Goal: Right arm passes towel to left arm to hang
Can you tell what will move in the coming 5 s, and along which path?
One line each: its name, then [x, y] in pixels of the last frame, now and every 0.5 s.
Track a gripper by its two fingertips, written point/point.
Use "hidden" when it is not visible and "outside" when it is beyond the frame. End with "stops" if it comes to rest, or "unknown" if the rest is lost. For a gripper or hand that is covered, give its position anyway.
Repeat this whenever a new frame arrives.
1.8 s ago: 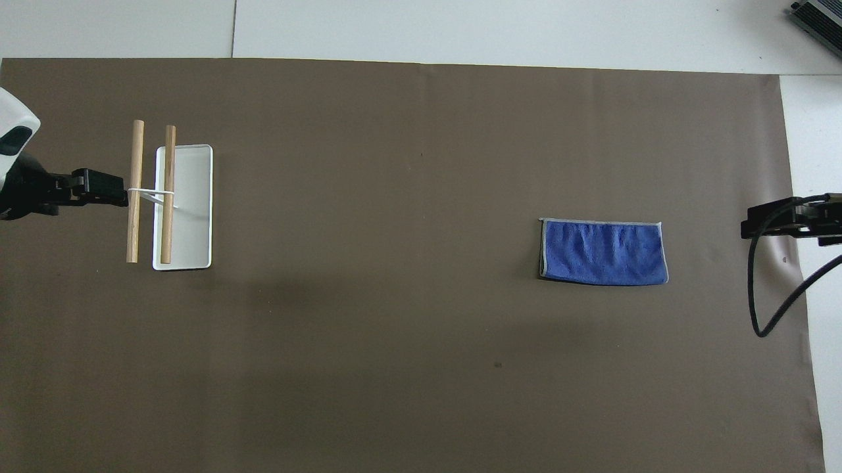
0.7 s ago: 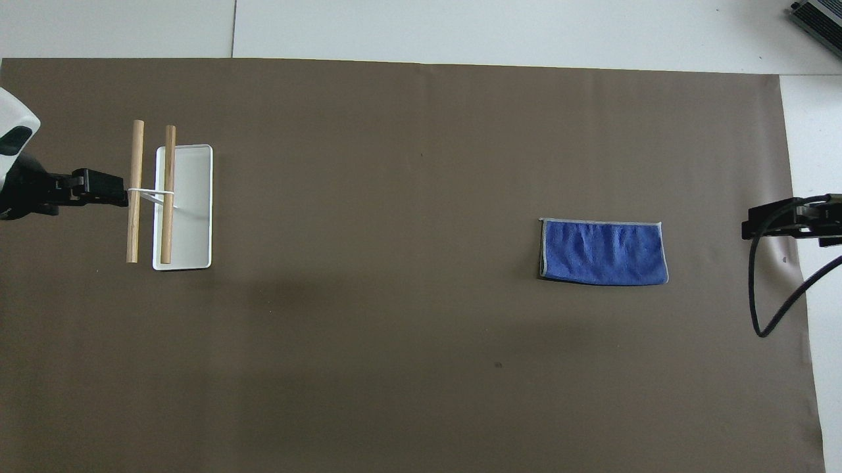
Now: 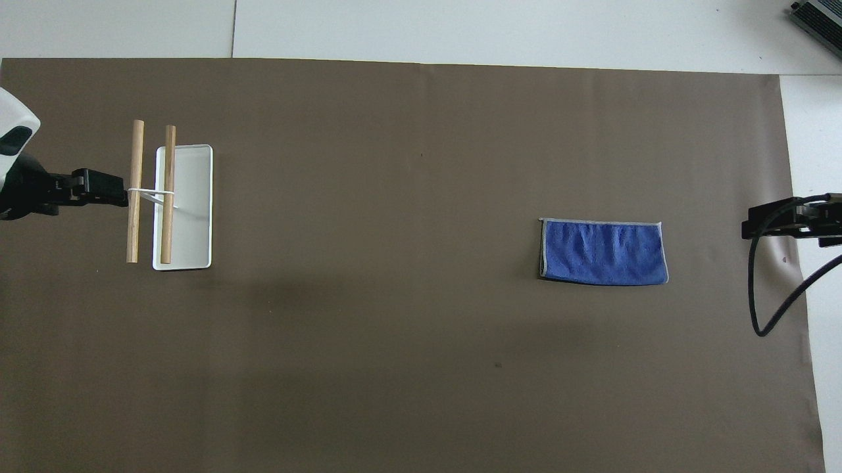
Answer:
blue towel: [604, 252] [604, 252] [604, 252] [604, 252] [604, 252] [605, 247] [589, 229] [561, 205] [503, 185] [417, 179] [361, 183]
robot's left gripper: [120, 198]/[55, 206] [120, 198]/[55, 206] [120, 198]/[55, 206] [120, 198]/[55, 206] [120, 198]/[55, 206] [120, 198]/[55, 206] [120, 198]/[55, 206] [118, 197]/[52, 208] [117, 190]/[60, 219] [170, 181]/[142, 232] [246, 164]/[240, 220]
robot's right gripper: [821, 238]/[749, 230] [775, 214]/[711, 208] [679, 217]/[627, 218] [647, 231]/[601, 235] [636, 243]/[592, 247] [622, 244]/[602, 246] [609, 231]/[607, 231] [578, 198]/[576, 198] [515, 179]/[514, 178] [423, 168]/[422, 166] [376, 172]/[376, 169]

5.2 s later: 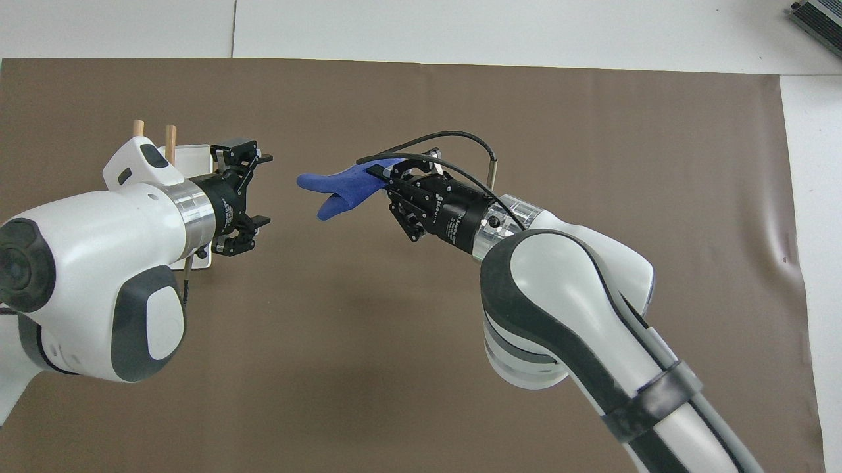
blue towel: [349, 185] [343, 189] [341, 191] [342, 189] [342, 189] [353, 202] [312, 200] [238, 182] [195, 181] [172, 180] [151, 177]
robot's left gripper: [266, 157]/[265, 214] [306, 150]/[309, 207] [313, 154]/[315, 189] [318, 164]/[317, 171] [318, 166]/[318, 167] [313, 161]/[312, 162] [285, 153]/[285, 155] [217, 139]/[217, 140] [170, 138]/[170, 140] [125, 140]/[125, 141] [85, 134]/[85, 135]
robot's right gripper: [369, 173]/[369, 171] [360, 179]/[361, 177] [360, 179]/[361, 176] [361, 179]/[361, 177] [362, 179]/[362, 176] [390, 188]/[384, 161] [467, 172]/[435, 148] [556, 160]/[511, 164] [650, 146]/[597, 163] [762, 163]/[694, 169] outside/[795, 209]

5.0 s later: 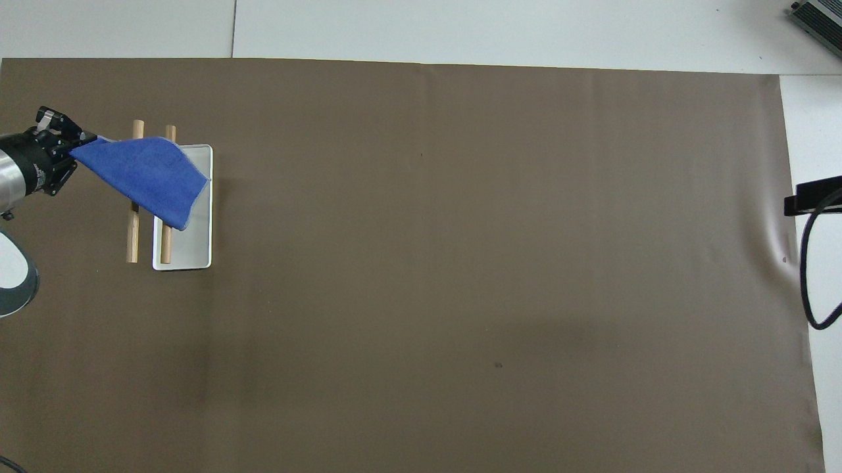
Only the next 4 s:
robot's left gripper: [86, 134]/[85, 135] [70, 136]/[69, 137] [68, 154]/[67, 155] [68, 146]/[59, 180] [69, 152]/[48, 194] [50, 156]/[14, 196] [46, 176]/outside [73, 201]/[7, 220] [78, 201]/outside
robot's right gripper: outside/[794, 208] outside/[785, 231] outside/[774, 236] outside/[773, 236] outside/[773, 237] outside/[772, 235] [828, 232]/[755, 227] stops

